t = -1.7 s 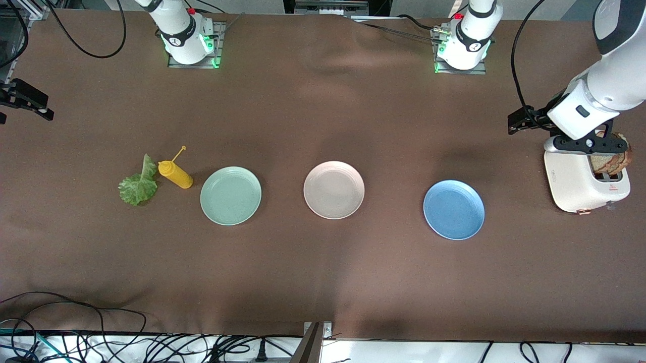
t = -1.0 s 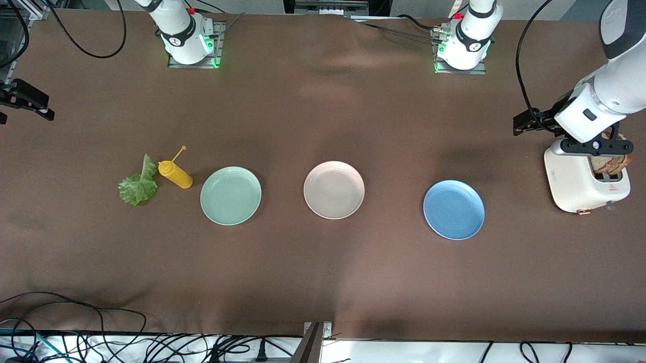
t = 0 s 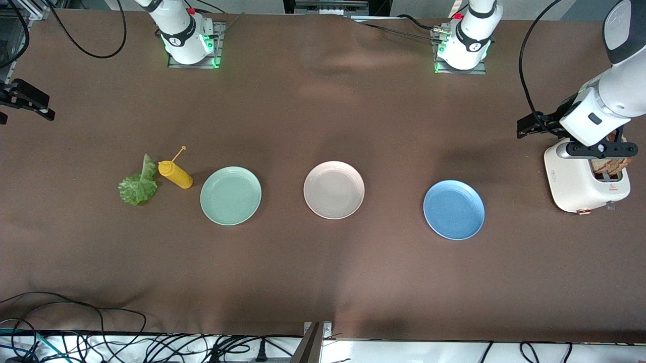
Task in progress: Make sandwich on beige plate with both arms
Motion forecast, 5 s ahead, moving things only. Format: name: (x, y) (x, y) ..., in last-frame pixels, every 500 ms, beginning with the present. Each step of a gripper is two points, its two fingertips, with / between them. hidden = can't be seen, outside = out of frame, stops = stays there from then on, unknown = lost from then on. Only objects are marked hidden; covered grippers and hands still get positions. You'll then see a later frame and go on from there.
slice of bread: (601, 158) (601, 158) (601, 158) (601, 158) (601, 158) (601, 158) (601, 158) (600, 158) (600, 154) (601, 152) (569, 160)
robot's left gripper: (519, 134)/(556, 135) (519, 134)/(556, 135) (534, 136)/(571, 134) (563, 137)/(599, 130) (583, 142)/(617, 136) (585, 146)/(619, 140) (581, 150)/(613, 144) (586, 150)/(604, 147) (601, 148)/(605, 148) (610, 141)/(613, 141) (579, 151)/(582, 151)

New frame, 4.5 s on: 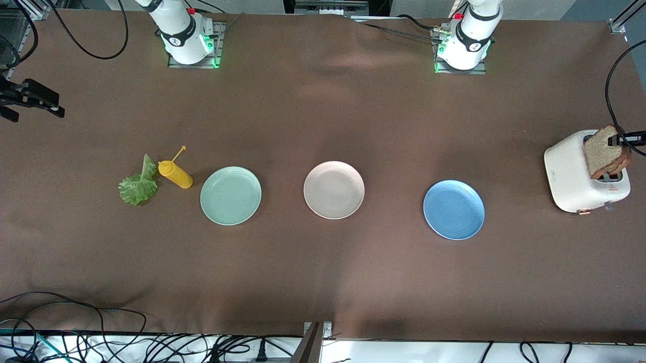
slice of bread: (602, 152) (570, 160) (513, 173) (456, 187) (412, 194) (375, 197) (353, 196) (341, 192) (329, 188) (332, 189) (338, 191)
robot's left gripper: (610, 141)/(613, 141) (579, 151)/(582, 151) (522, 164)/(524, 164) (471, 180)/(472, 180) (410, 182)/(412, 182) (374, 192)/(376, 192) (351, 184)/(353, 183) (339, 179)/(341, 178) (333, 181)/(335, 180) (331, 187)/(343, 182) (354, 200)/(368, 193)

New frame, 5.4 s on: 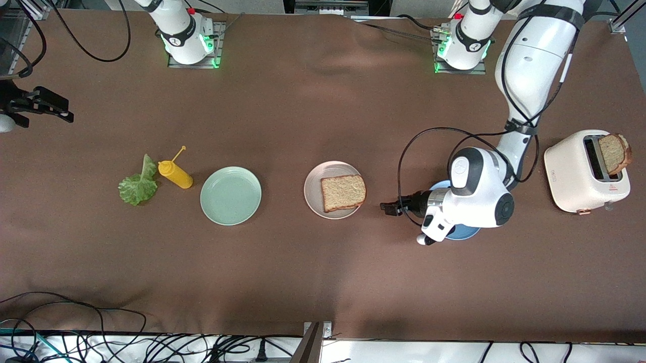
green lettuce leaf: (139, 184) (139, 184) (139, 184) (139, 184) (140, 184) (142, 185) (132, 186) (113, 187) (109, 187) (196, 185) (272, 186)
robot's left gripper: (380, 206)/(396, 199) (439, 195)/(466, 190) (504, 183)/(532, 179) (518, 177)/(548, 173) (520, 169)/(556, 165) (516, 167)/(552, 163) (520, 165)/(557, 161) (529, 154)/(567, 148) (527, 141)/(566, 135) stops
robot's right gripper: (29, 123)/(70, 119) (42, 133)/(81, 128) (49, 144)/(85, 141) (78, 170)/(109, 171) (110, 171)/(137, 174) (134, 174)/(152, 177) (144, 180)/(146, 180) (121, 179)/(122, 179) (115, 176)/(117, 176) (206, 177)/(208, 178) (283, 183)/(285, 184)

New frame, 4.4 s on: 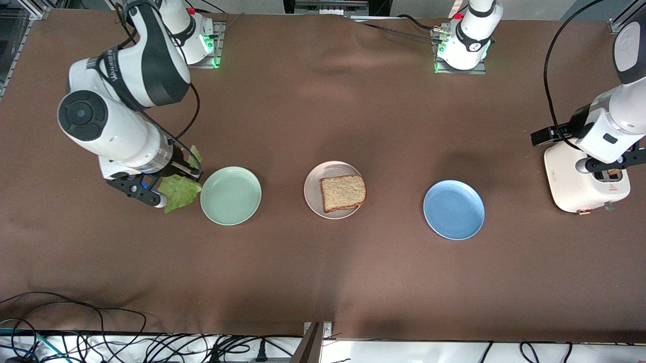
green lettuce leaf: (181, 185) (257, 186) (314, 190) (341, 190) (345, 186) (337, 187) stops
robot's left gripper: (534, 141)/(571, 134) (532, 141)/(569, 135) (533, 141)/(570, 134) (535, 142)/(571, 135) (534, 142)/(570, 135) (534, 142)/(571, 135) (534, 142)/(571, 135) (535, 142)/(571, 135) (547, 141)/(583, 135) (541, 142)/(577, 137) (520, 139)/(559, 138)
robot's right gripper: (191, 175)/(192, 176) (267, 184)/(269, 185) (322, 189)/(324, 190) (351, 188)/(352, 189) (346, 179)/(348, 180) (339, 180)/(342, 182) (326, 179)/(345, 188) (322, 176)/(346, 188) (302, 174)/(330, 187) (273, 175)/(305, 181) (237, 162)/(273, 166)

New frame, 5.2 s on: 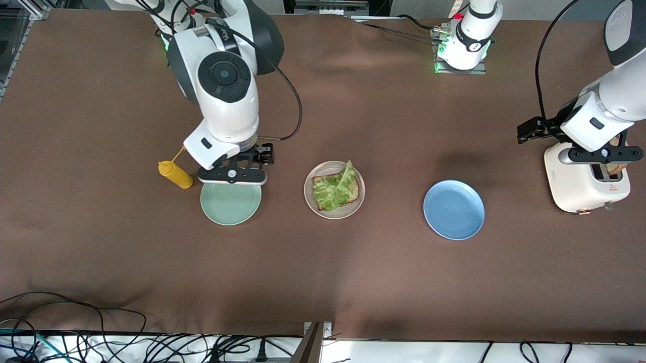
robot's right gripper: (221, 163)/(258, 166) (169, 157)/(210, 157) (105, 148)/(144, 140) (91, 157)/(121, 142) (102, 168)/(123, 148) (130, 184)/(141, 158) (157, 187)/(162, 161) (171, 184)/(174, 158) (181, 183)/(183, 166) (182, 179)/(183, 171) (189, 182)/(190, 178)

